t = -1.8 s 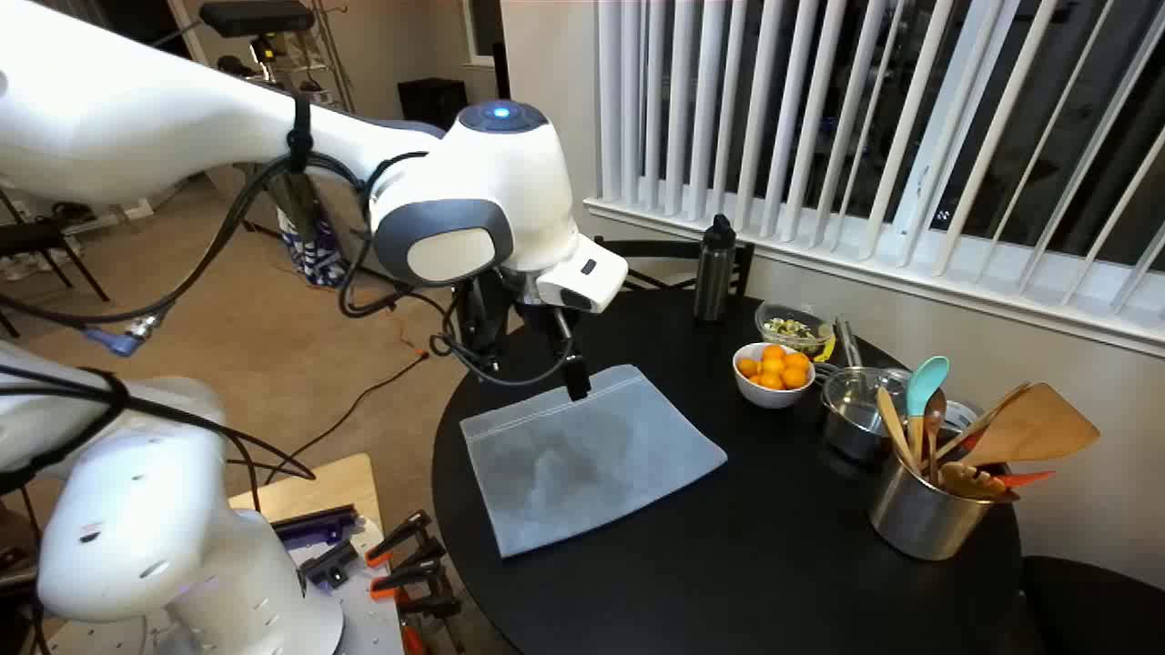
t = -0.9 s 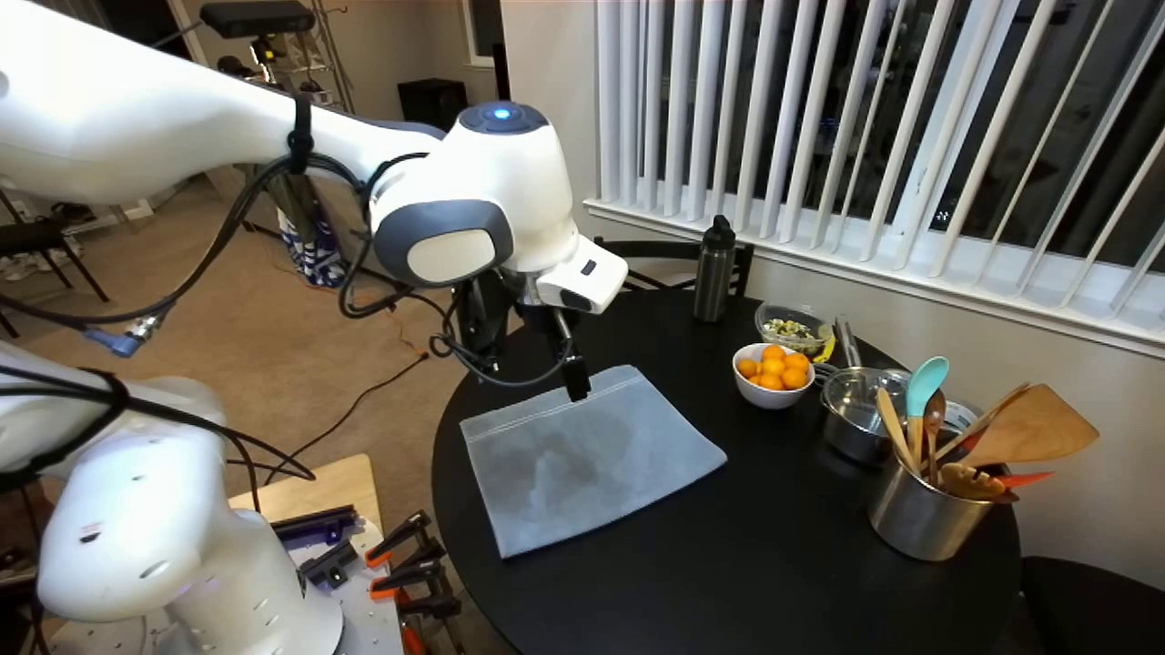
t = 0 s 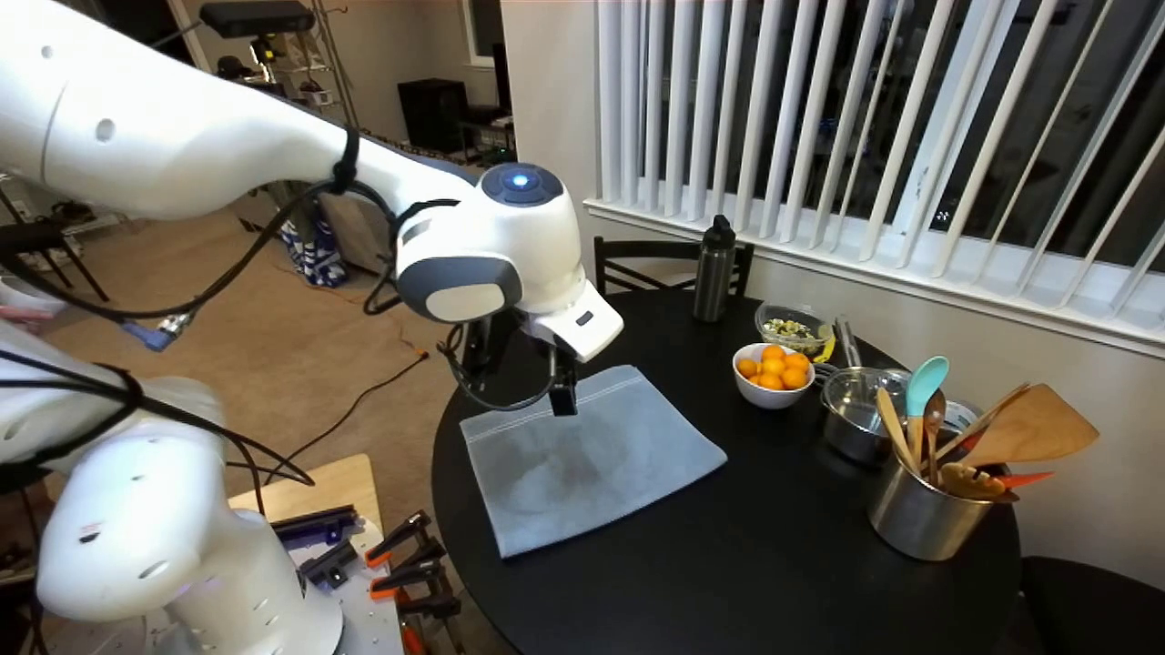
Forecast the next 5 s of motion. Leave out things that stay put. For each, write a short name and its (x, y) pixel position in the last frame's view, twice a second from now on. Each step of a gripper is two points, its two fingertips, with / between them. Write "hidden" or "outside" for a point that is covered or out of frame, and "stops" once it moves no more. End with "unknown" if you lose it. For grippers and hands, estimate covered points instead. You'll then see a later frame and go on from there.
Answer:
gripper: (569, 411)/(570, 361) (598, 414)/(599, 379) (597, 418)/(587, 400) (605, 419)/(593, 407) (599, 416)/(592, 402) (605, 411)/(614, 396) (629, 402)/(650, 387) (637, 408)/(661, 394) (646, 411)/(674, 399) (650, 420)/(680, 409) (650, 424)/(680, 413)

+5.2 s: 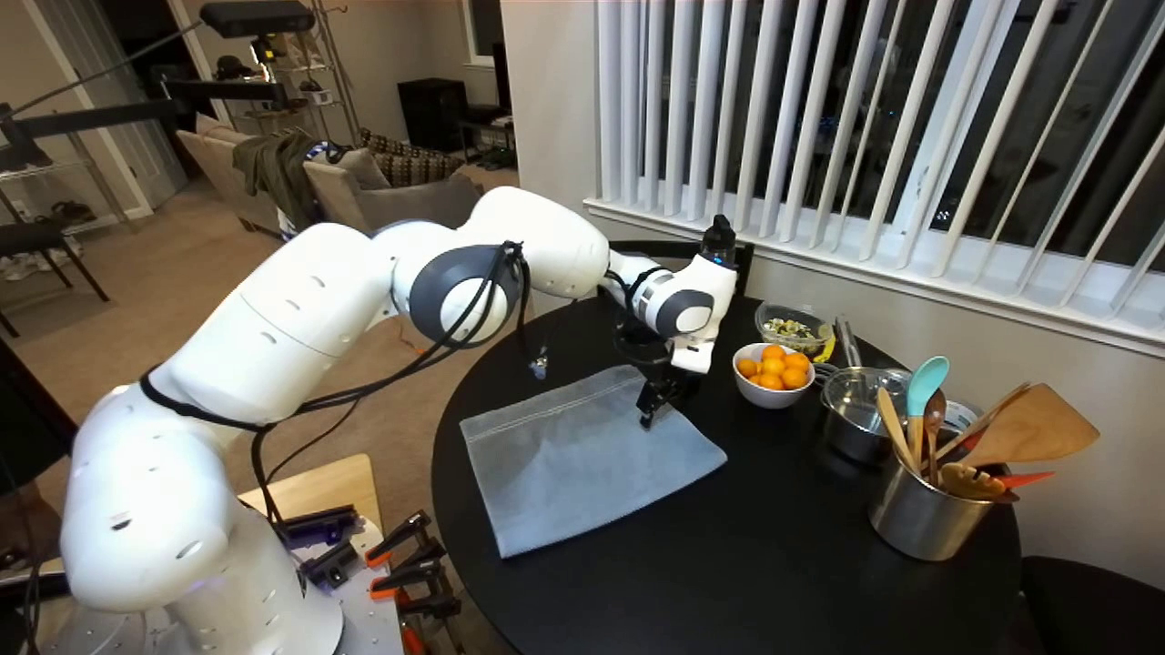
light blue towel: (582, 455) (582, 457) (581, 457) (581, 457) (589, 458) (605, 453) (607, 450) (599, 453) (588, 460) (577, 467) (571, 471)
gripper: (647, 426)/(676, 416) (635, 427)/(664, 420) (637, 422)/(653, 418) (645, 415)/(647, 415) (657, 416)/(659, 415) (677, 395)/(679, 394) (669, 384)/(671, 384) (648, 391)/(650, 390) (613, 395)/(615, 394) (586, 410)/(588, 410) (557, 409)/(559, 410)

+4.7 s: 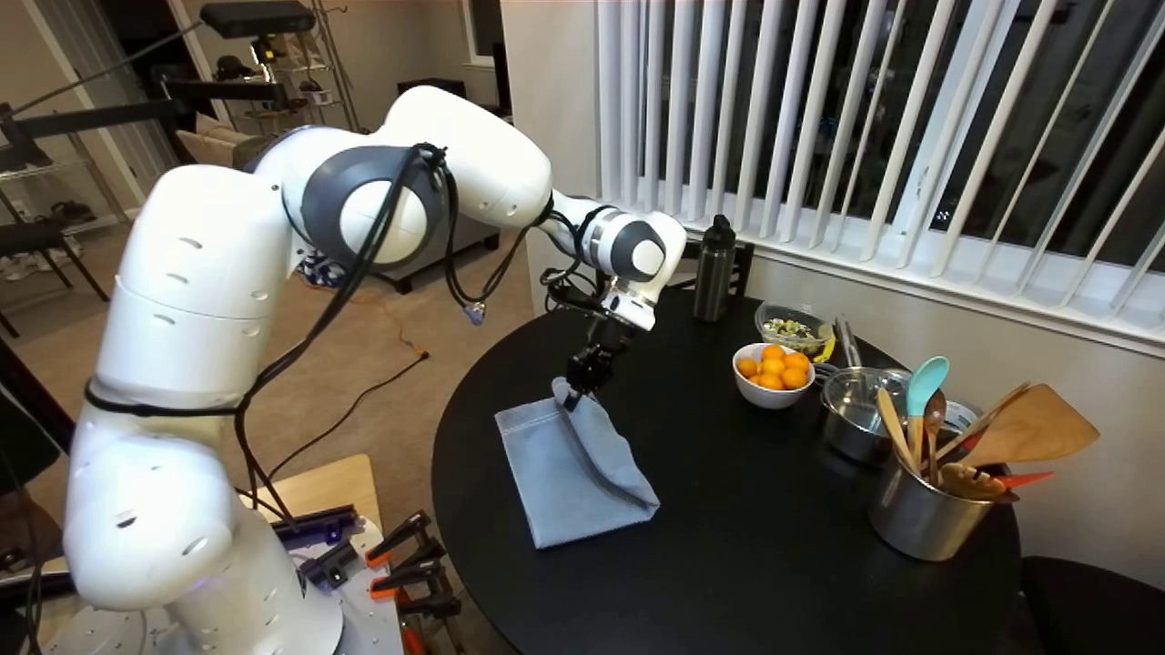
gripper: (570, 409)/(572, 410) (548, 417)/(550, 417) (540, 455)/(541, 455) (544, 467)/(546, 467) (545, 463)/(547, 464) (531, 460)/(531, 460) (521, 467)/(523, 468) (527, 461)/(533, 462) (546, 439)/(559, 438) (553, 423)/(572, 414) (517, 412)/(541, 396)

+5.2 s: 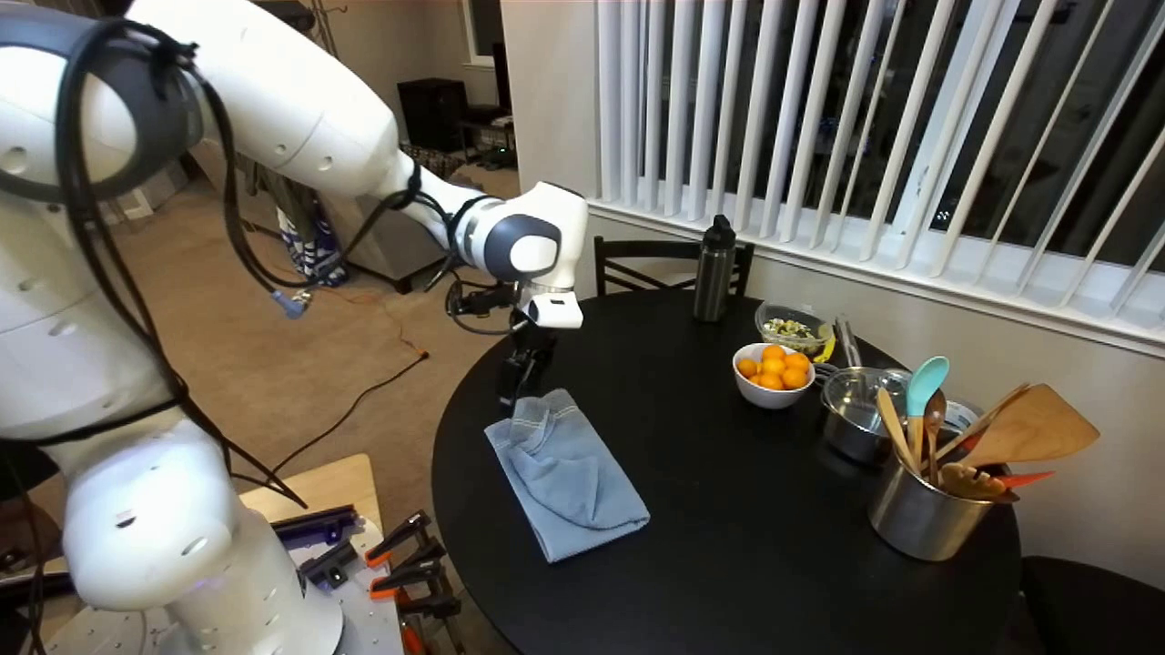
gripper: (507, 415)/(532, 395) (512, 433)/(538, 405) (516, 427)/(541, 398) (517, 438)/(552, 413) (506, 428)/(550, 414) (501, 396)/(545, 392) (510, 411)/(553, 408) (509, 411)/(552, 409) (514, 415)/(557, 413) (499, 417)/(541, 415) (478, 421)/(520, 419)

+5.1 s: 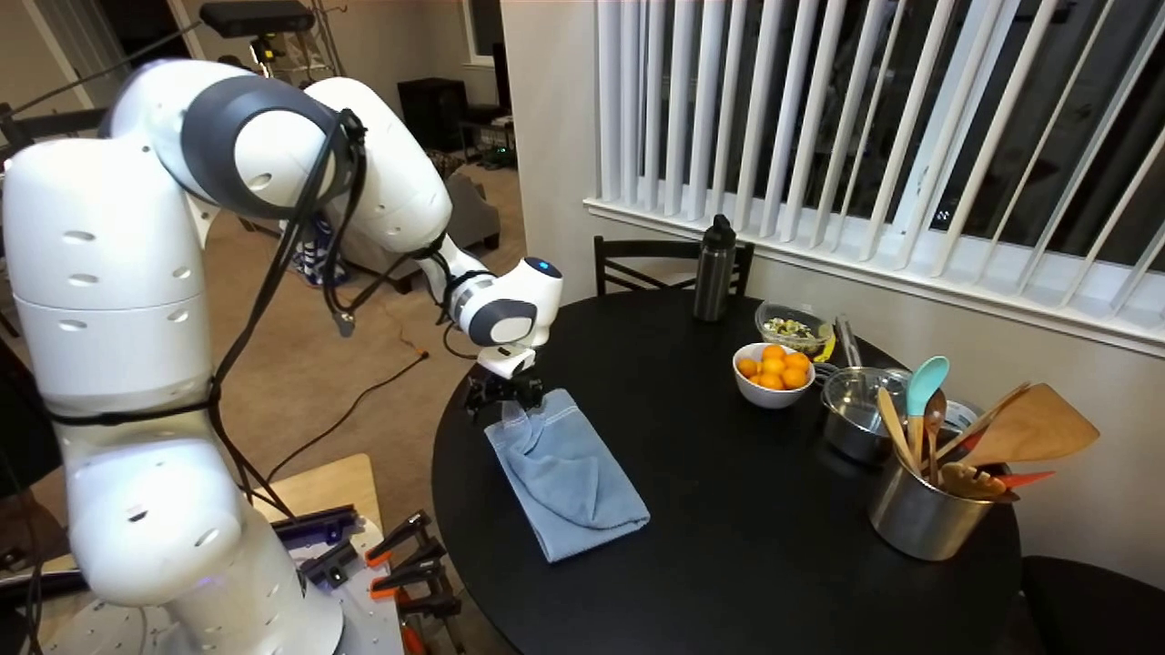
gripper: (475, 422)/(517, 421) (458, 423)/(501, 426) (442, 424)/(484, 433) (432, 429)/(473, 440) (436, 408)/(476, 411) (477, 384)/(520, 378) (489, 393)/(532, 385) (468, 406)/(514, 403) (478, 452)/(525, 454) (479, 455)/(524, 457) (471, 440)/(516, 442)

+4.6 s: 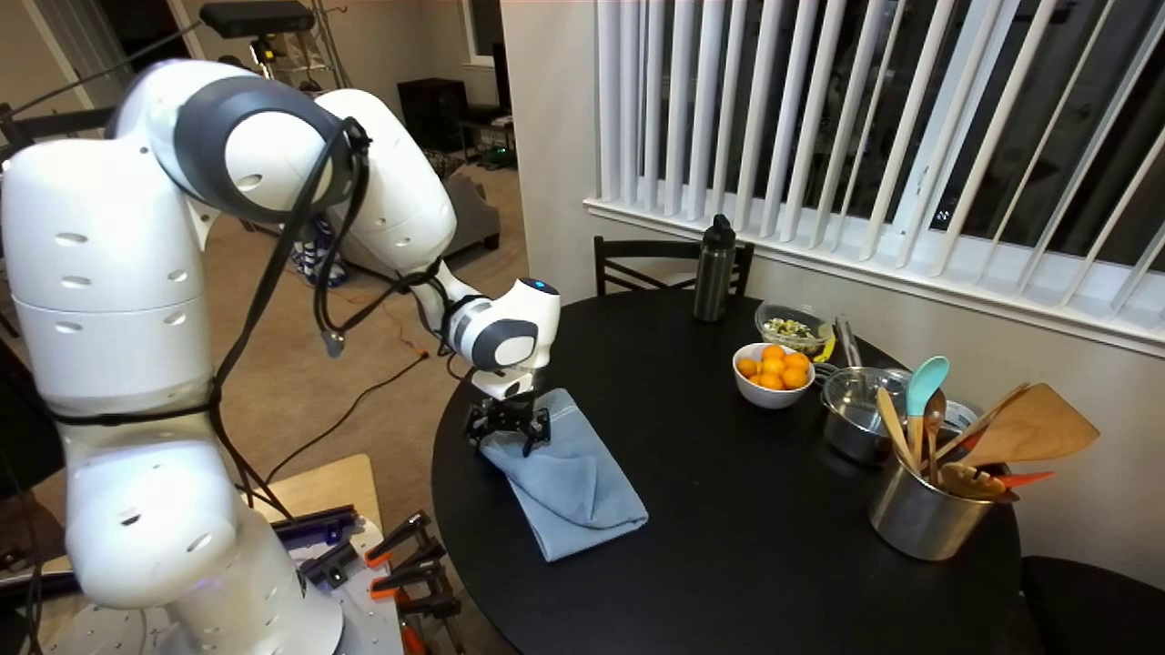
gripper: (479, 454)/(524, 457) (467, 433)/(511, 435) (449, 424)/(492, 428) (454, 425)/(497, 428) (485, 453)/(529, 445) (509, 458)/(556, 446) (522, 460)/(570, 452) (526, 473)/(575, 466) (508, 470)/(558, 463) (483, 464)/(534, 458) (487, 455)/(537, 447)

